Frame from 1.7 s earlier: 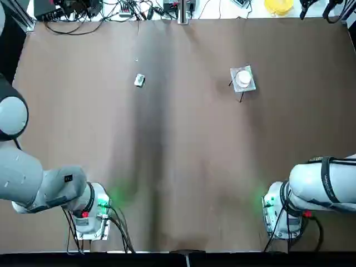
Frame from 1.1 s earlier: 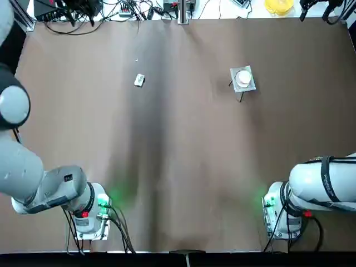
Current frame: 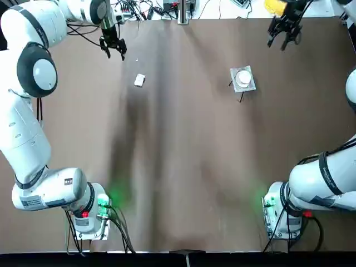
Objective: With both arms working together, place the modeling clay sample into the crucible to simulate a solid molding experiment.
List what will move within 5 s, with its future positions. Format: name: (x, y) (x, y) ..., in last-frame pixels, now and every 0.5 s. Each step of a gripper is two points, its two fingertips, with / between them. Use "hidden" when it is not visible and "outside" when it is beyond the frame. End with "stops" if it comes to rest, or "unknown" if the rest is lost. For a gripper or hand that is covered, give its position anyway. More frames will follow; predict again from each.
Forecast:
white modeling clay sample: (140, 80) (140, 80) (140, 80) (140, 80) (140, 80) (141, 80) (141, 79) (141, 74) (141, 69) (148, 63) (157, 61)
white round crucible: (244, 78) (244, 78) (244, 78) (244, 78) (244, 78) (244, 78) (242, 77) (231, 70) (219, 64) (194, 62) (184, 67)
left gripper: (109, 58)/(123, 60) (124, 70)/(137, 73) (132, 76)/(143, 79) (136, 79)/(144, 81) (138, 78)/(145, 81) (140, 78)/(144, 79) (141, 77)/(143, 78) (140, 72)/(143, 73) (140, 67)/(143, 68) (146, 61)/(150, 61) (156, 60)/(160, 59)
right gripper: (269, 47)/(282, 50) (255, 62)/(264, 65) (249, 71)/(256, 73) (247, 76)/(253, 79) (246, 80)/(251, 82) (248, 82)/(250, 83) (247, 80)/(249, 81) (236, 74)/(238, 75) (223, 68)/(225, 70) (196, 67)/(198, 69) (186, 73)/(187, 74)

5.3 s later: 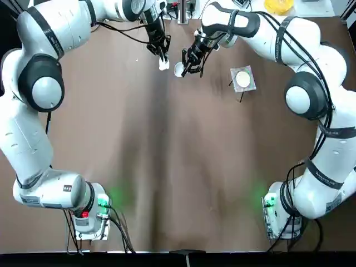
white modeling clay sample: (164, 63) (168, 68) (172, 66) (174, 65) (174, 64) (176, 63) (176, 63) (176, 62) (176, 61) (177, 58) (195, 51)
white round crucible: (180, 70) (176, 70) (176, 70) (176, 69) (177, 66) (179, 64) (179, 64) (179, 62) (178, 62) (180, 59) (198, 52)
left gripper: (163, 62)/(166, 61) (167, 66)/(170, 65) (171, 65)/(174, 64) (173, 65)/(176, 64) (173, 67)/(178, 66) (174, 70)/(180, 69) (173, 71)/(181, 69) (170, 71)/(182, 69) (169, 71)/(182, 68) (164, 74)/(181, 70) (146, 62)/(164, 59)
right gripper: (181, 75)/(183, 77) (177, 75)/(179, 76) (177, 75)/(179, 77) (177, 74)/(179, 76) (178, 71)/(180, 73) (180, 70)/(182, 71) (180, 69)/(182, 71) (180, 68)/(182, 69) (180, 67)/(181, 68) (181, 64)/(183, 66) (199, 57)/(201, 59)

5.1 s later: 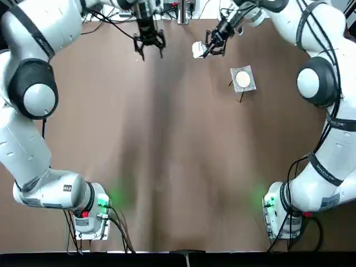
white modeling clay sample: (197, 50) (226, 54) (234, 61) (238, 69) (241, 77) stops
white round crucible: (200, 51) (229, 55) (237, 62) (240, 70) (243, 78) stops
left gripper: (144, 61)/(162, 58) (112, 43)/(129, 42) (97, 34)/(115, 33) (87, 27)/(105, 25) (76, 20)/(95, 17) (76, 19)/(95, 17) (76, 19)/(95, 17) (76, 19)/(95, 17) (79, 19)/(98, 17) (85, 19)/(104, 20) (86, 19)/(104, 20)
right gripper: (202, 56)/(204, 58) (232, 59)/(234, 62) (241, 66)/(243, 68) (244, 74)/(247, 76) (248, 81)/(250, 83) (249, 82)/(252, 84) (249, 80)/(253, 83) (253, 73)/(257, 76) (268, 47)/(277, 50) (284, 29)/(300, 31) (287, 25)/(305, 25)

